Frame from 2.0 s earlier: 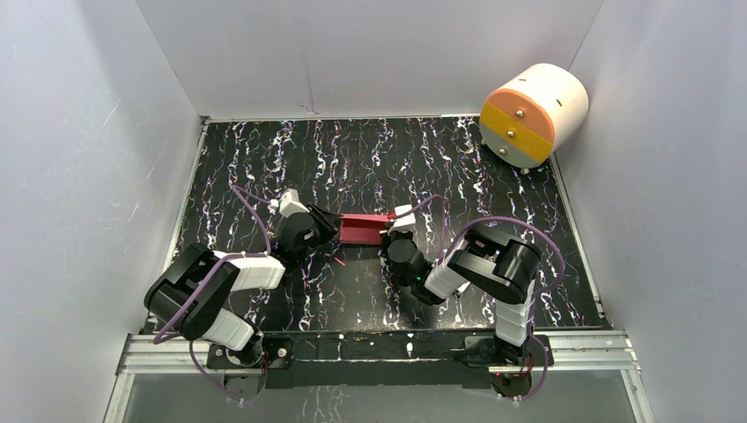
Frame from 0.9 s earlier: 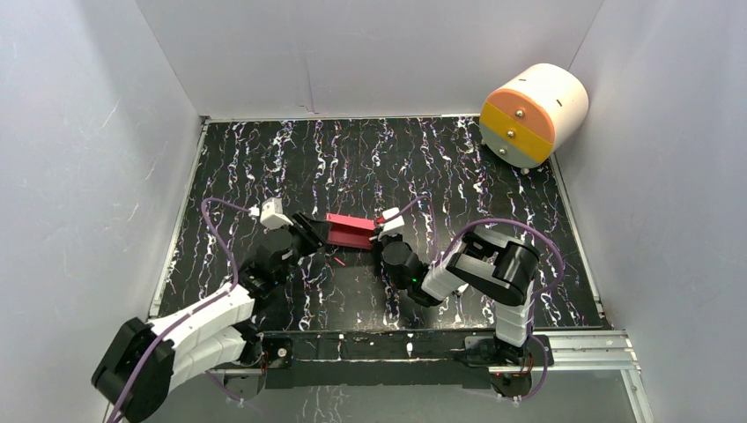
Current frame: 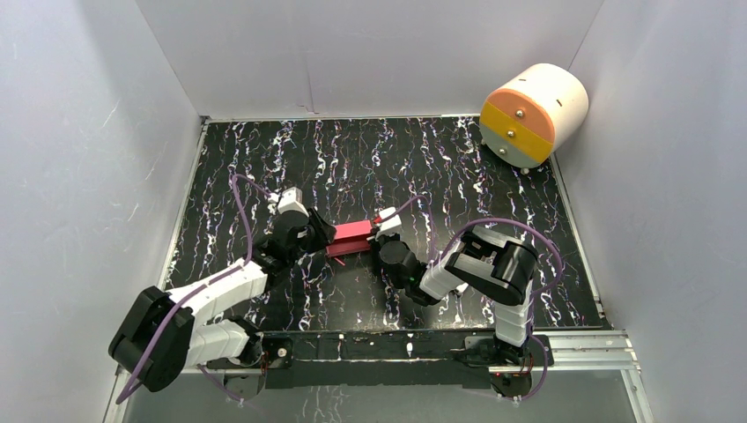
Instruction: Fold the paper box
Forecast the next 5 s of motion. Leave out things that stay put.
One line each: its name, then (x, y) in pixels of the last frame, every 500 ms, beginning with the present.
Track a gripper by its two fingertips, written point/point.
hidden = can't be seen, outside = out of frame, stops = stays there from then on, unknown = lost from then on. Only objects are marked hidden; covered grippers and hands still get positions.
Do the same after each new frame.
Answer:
robot's left gripper: (326, 231)/(334, 228) (325, 237)/(333, 234) (325, 239)/(333, 236) (325, 239)/(333, 236) (324, 240)/(333, 237) (326, 241)/(331, 239) (325, 243)/(331, 241) (317, 245)/(330, 239) (323, 254)/(330, 250) (326, 252)/(331, 249) (315, 258)/(326, 252)
robot's right gripper: (371, 231)/(371, 231) (368, 233)/(372, 231) (367, 249)/(385, 240) (374, 254)/(398, 242) (365, 233)/(379, 232) (364, 244)/(370, 244) (365, 241)/(369, 241) stops

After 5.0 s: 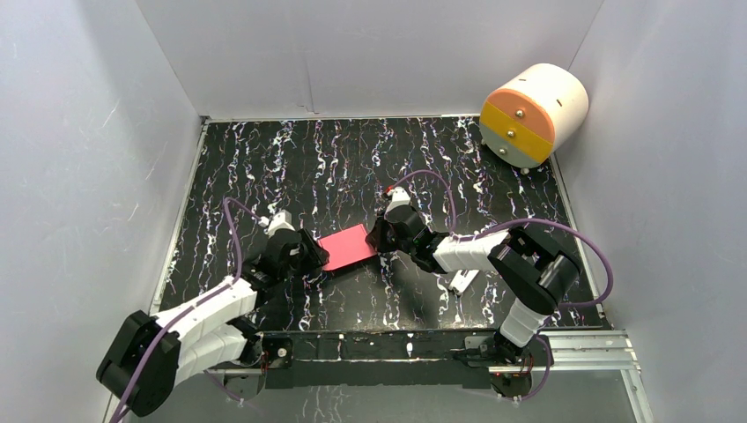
robot's left gripper: (315, 258)/(326, 252) (325, 257)/(328, 255) (326, 255)/(329, 254) (327, 254)/(330, 253) (329, 249)/(332, 248) (322, 252)/(331, 249) (325, 252)/(338, 248) (327, 250)/(338, 248) (330, 249)/(340, 246) stops
robot's right gripper: (368, 238)/(369, 238) (368, 240)/(371, 239) (373, 241)/(380, 240) (373, 246)/(375, 246) (375, 244)/(377, 244) (378, 251)/(388, 249) (371, 250)/(389, 243) (365, 255)/(383, 236) (360, 257)/(366, 232) (351, 259)/(356, 232) (349, 259)/(354, 233)

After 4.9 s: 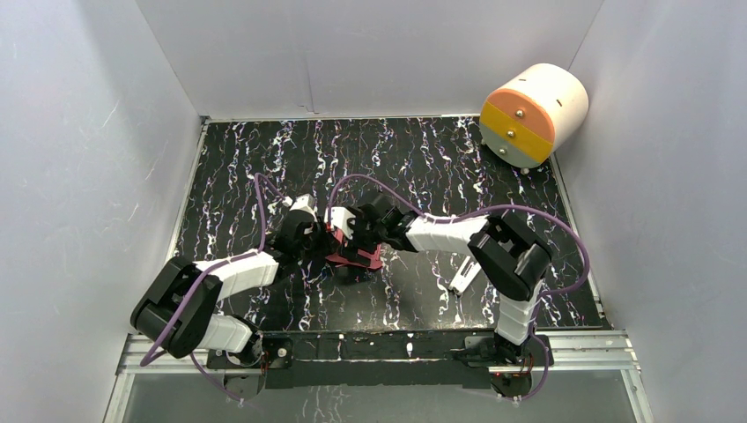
robot's left gripper: (333, 245)/(340, 243) (333, 244)/(339, 243) (323, 241)/(335, 237) (311, 244)/(327, 237) (303, 241)/(319, 233) (285, 227)/(303, 218) (280, 223)/(300, 217) (293, 220)/(313, 218) (315, 232)/(332, 232) (318, 232)/(335, 233) (320, 226)/(337, 229)
robot's right gripper: (349, 259)/(354, 233) (349, 255)/(353, 235) (356, 261)/(362, 236) (364, 272)/(371, 243) (358, 259)/(364, 236) (363, 249)/(364, 245) (363, 247)/(363, 245) (366, 236)/(366, 236) (366, 234)/(366, 234) (366, 232)/(366, 231) (369, 231)/(370, 227)

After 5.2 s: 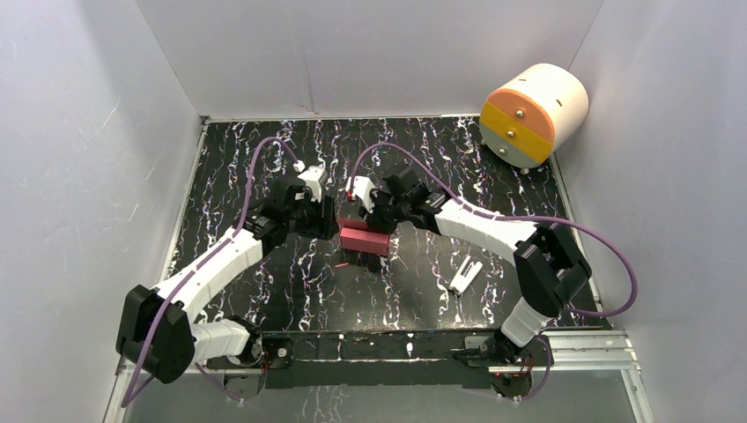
robot's left gripper: (320, 224)/(338, 228) (323, 214)/(340, 220) (325, 213)/(341, 221) (330, 214)/(344, 222) (335, 216)/(345, 222) (337, 218)/(345, 224) (340, 220)/(343, 223) (341, 221)/(343, 222) (339, 222)/(342, 223) (321, 215)/(331, 217) (300, 220)/(315, 221)
robot's right gripper: (367, 226)/(368, 222) (369, 226)/(374, 216) (387, 227)/(395, 221) (391, 232)/(398, 227) (392, 232)/(398, 228) (394, 231)/(395, 230) (394, 230)/(394, 230) (393, 232)/(393, 232) (390, 231)/(390, 231) (376, 238)/(395, 226) (355, 232)/(370, 206)

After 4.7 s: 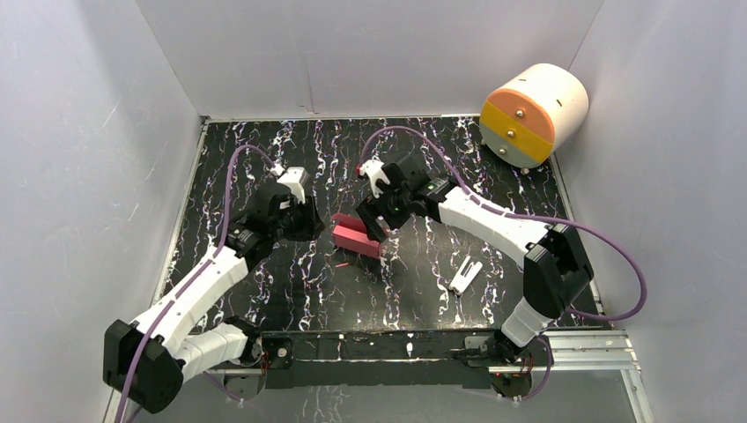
robot's left gripper: (313, 224)/(324, 225) (284, 210)/(303, 211) (264, 213)/(286, 213) (256, 207)/(278, 206) (262, 207)/(283, 206) (271, 208)/(292, 209) (287, 212)/(307, 216) (288, 213)/(308, 217) (284, 211)/(305, 216) (293, 217)/(312, 221) (309, 226)/(320, 225)
robot's right gripper: (369, 236)/(389, 216) (349, 239)/(362, 213) (355, 249)/(362, 226) (354, 244)/(354, 236) (354, 243)/(352, 235) (357, 249)/(352, 227) (353, 246)/(349, 222) (354, 245)/(351, 227) (352, 242)/(351, 235) stops

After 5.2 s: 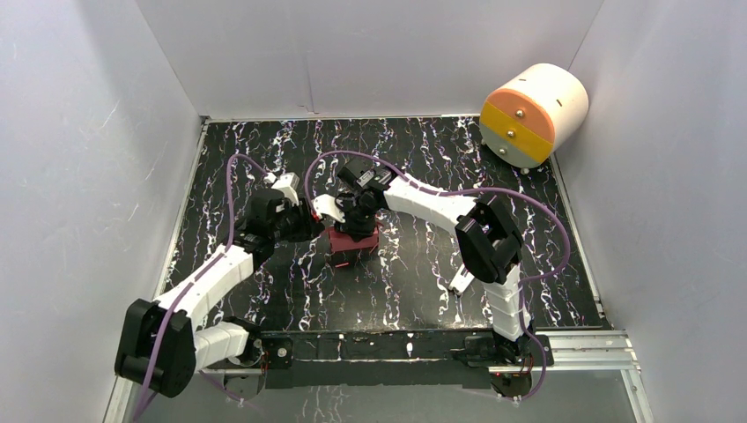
robot's left gripper: (315, 227)/(324, 226) (322, 228)/(329, 227) (318, 228)/(327, 227) (305, 224)/(321, 226) (319, 221)/(331, 224) (321, 222)/(332, 227) (326, 225)/(333, 229) (327, 222)/(332, 226) (323, 222)/(329, 227) (331, 226)/(333, 228) (330, 224)/(331, 225)

